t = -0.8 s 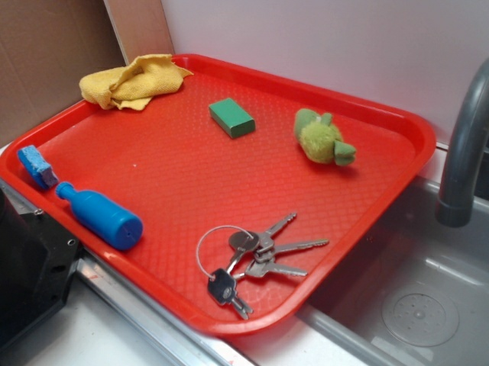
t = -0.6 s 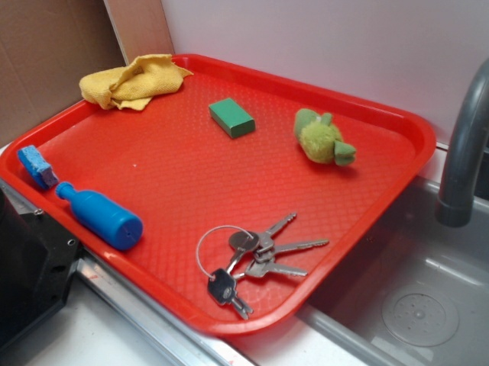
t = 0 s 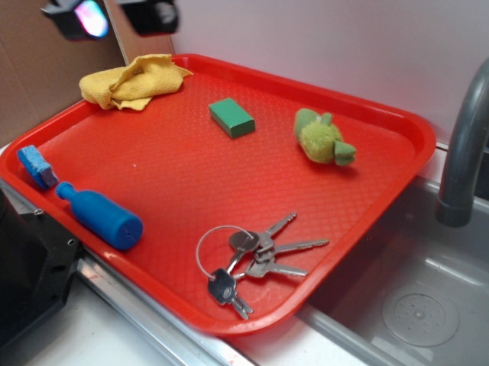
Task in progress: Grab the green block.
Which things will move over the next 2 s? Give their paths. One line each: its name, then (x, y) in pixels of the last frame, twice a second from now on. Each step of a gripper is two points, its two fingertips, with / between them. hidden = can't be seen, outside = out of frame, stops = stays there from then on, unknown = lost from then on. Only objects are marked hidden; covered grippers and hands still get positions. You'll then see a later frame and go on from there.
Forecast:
robot's right gripper: (110, 27)/(167, 20) (186, 57)/(246, 41) (196, 94)/(248, 74) (214, 111)/(263, 90) (219, 114)/(259, 107)

